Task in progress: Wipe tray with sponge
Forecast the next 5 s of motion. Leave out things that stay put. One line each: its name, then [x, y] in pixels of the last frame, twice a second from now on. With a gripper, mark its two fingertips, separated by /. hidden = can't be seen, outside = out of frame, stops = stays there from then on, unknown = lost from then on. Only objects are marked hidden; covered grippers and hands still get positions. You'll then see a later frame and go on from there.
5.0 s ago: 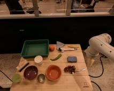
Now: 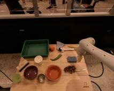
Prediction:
robot's right gripper: [78, 62]/[75, 51] [78, 62]/[74, 52] [77, 63]/[73, 53] [76, 63]/[73, 54] [76, 64]/[73, 54] [76, 64]/[73, 55] [76, 65]/[73, 55] [76, 65]/[73, 56] [76, 65]/[73, 56] [75, 64]/[73, 57] [76, 65]/[74, 56]

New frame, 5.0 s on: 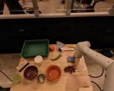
blue sponge: [72, 59] [71, 59] [70, 59] [69, 58] [68, 58] [67, 58] [66, 58] [65, 57] [65, 57] [64, 57] [63, 56]
robot's right gripper: [76, 65]/[74, 56] [75, 63]/[74, 58] [76, 64]/[74, 58] [75, 61]/[74, 60] [74, 59]/[74, 58] [71, 57]/[71, 56] [68, 55]/[68, 54] [67, 57]/[65, 50] [66, 58]/[63, 48] [62, 54]/[61, 50] [63, 54]/[62, 50]

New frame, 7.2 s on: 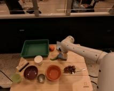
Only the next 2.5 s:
blue sponge: [63, 57] [63, 57] [63, 57] [62, 56] [62, 55] [63, 53]
robot's right gripper: [64, 58]/[61, 49] [64, 59]/[62, 50] [63, 59]/[62, 52] [63, 56]/[62, 55] [62, 54]/[62, 54] [63, 52]/[62, 52]

